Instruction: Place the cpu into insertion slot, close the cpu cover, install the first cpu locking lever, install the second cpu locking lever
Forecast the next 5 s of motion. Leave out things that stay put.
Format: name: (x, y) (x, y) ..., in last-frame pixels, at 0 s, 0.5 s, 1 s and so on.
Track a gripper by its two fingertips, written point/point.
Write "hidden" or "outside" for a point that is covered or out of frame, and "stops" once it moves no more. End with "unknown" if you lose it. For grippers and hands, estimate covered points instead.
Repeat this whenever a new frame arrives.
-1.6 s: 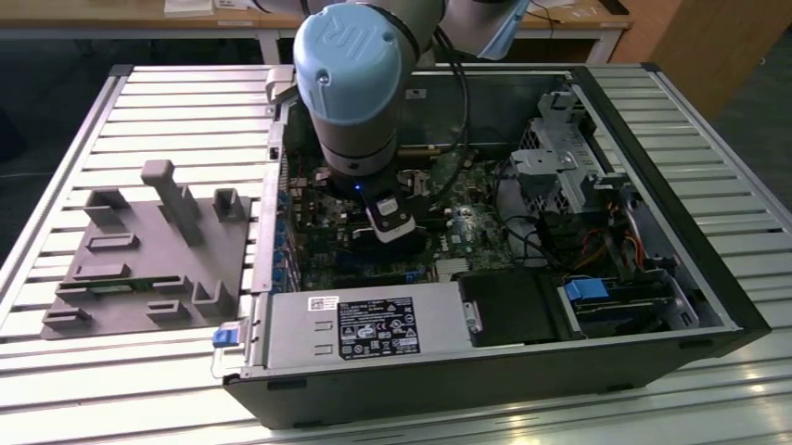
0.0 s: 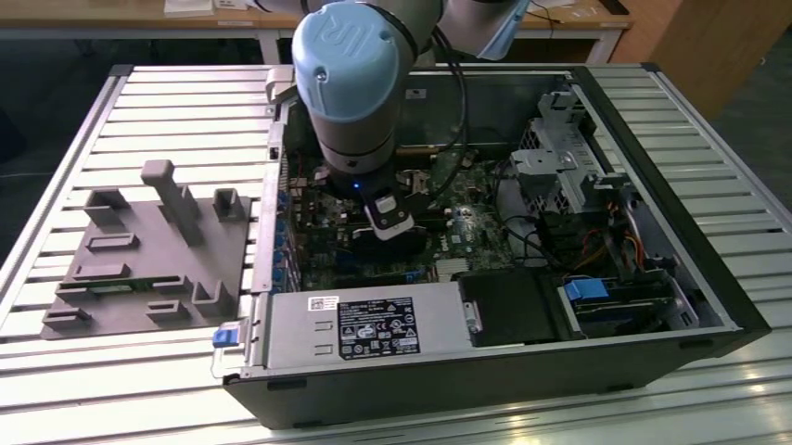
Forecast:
gripper: (369, 210)/(369, 210) (369, 212)/(369, 212) (369, 212)/(369, 212) (369, 210)/(369, 210) (369, 208)/(369, 208) (369, 204)/(369, 204) (372, 206)/(372, 206) (381, 205)/(381, 205) (391, 204)/(390, 204) (401, 204)/(400, 204) (405, 206)/(405, 206)

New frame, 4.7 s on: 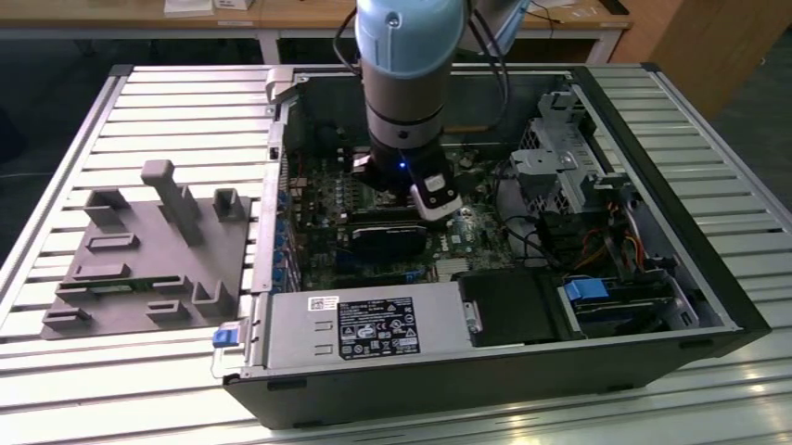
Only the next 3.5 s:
gripper: (403, 205)/(403, 205) (406, 205)/(406, 205) (406, 202)/(406, 202) (405, 198)/(405, 198) (405, 193)/(405, 193) (404, 189)/(404, 189) (404, 186)/(404, 186) (405, 182)/(405, 182)

